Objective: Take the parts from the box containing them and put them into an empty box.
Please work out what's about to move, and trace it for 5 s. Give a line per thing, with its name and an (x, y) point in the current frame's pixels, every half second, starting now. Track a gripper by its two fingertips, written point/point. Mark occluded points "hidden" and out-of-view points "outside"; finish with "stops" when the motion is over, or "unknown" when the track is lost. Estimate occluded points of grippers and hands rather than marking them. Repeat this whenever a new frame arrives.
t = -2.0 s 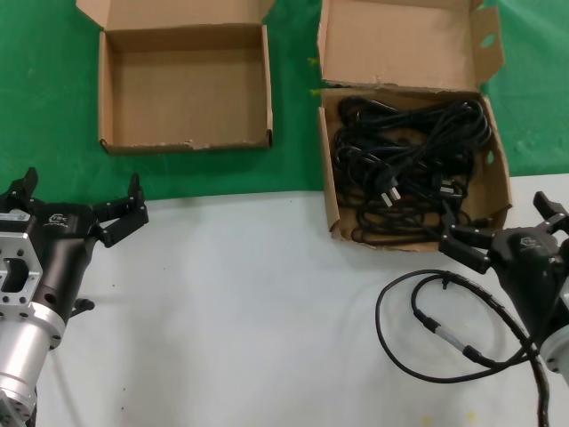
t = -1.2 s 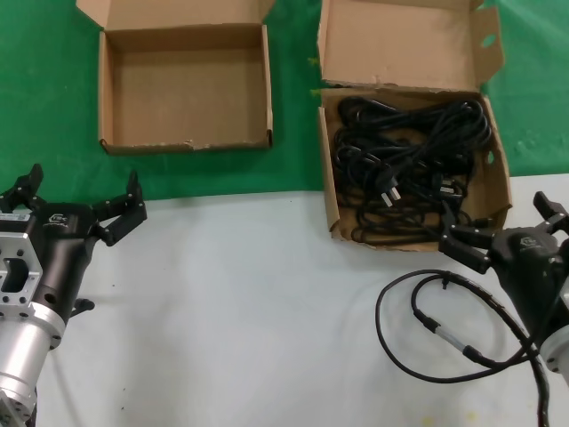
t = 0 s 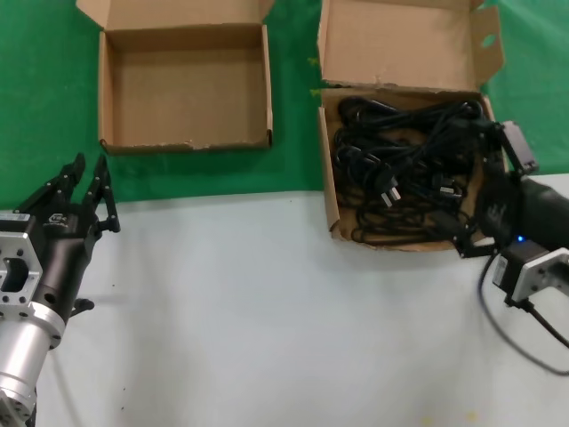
bundled black power cord: (413, 149) (413, 149) (413, 149) (413, 149) (413, 149) (413, 149) (411, 129) (332, 59) (237, 51) (193, 70) (180, 95)
right gripper: (433, 215)/(453, 124) (423, 196)/(420, 125) (412, 176)/(408, 121) (413, 170)/(409, 132) (413, 163)/(410, 144) (412, 159)/(410, 149) (409, 138)/(407, 129) (332, 65)/(332, 56) (235, 58)/(235, 49) (194, 78)/(194, 65) (196, 78)/(188, 43)

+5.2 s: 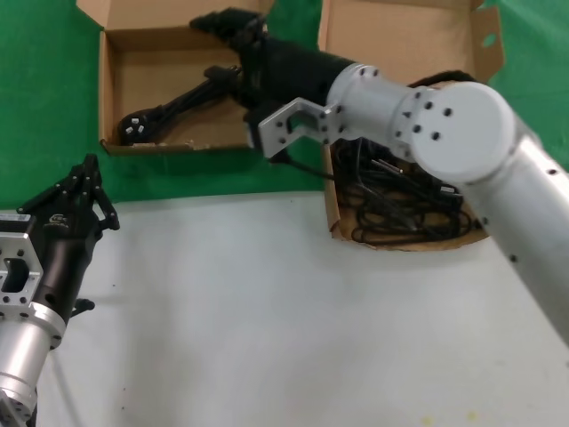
left gripper: (88, 155)/(94, 155) (88, 155)/(94, 155) (88, 155)/(94, 155) (78, 156)/(102, 157) (57, 160)/(116, 163) (41, 167)/(123, 171) (28, 175)/(127, 179) (24, 178)/(127, 181) stops
right gripper: (205, 73)/(191, 24) (296, 43)/(340, 0) (343, 50)/(411, 0) (353, 69)/(433, 0) (362, 94)/(443, 1) (381, 123)/(469, 45) (402, 152)/(499, 99) (417, 170)/(514, 133) (430, 185)/(526, 161) (440, 197)/(535, 183) (440, 197)/(535, 183)

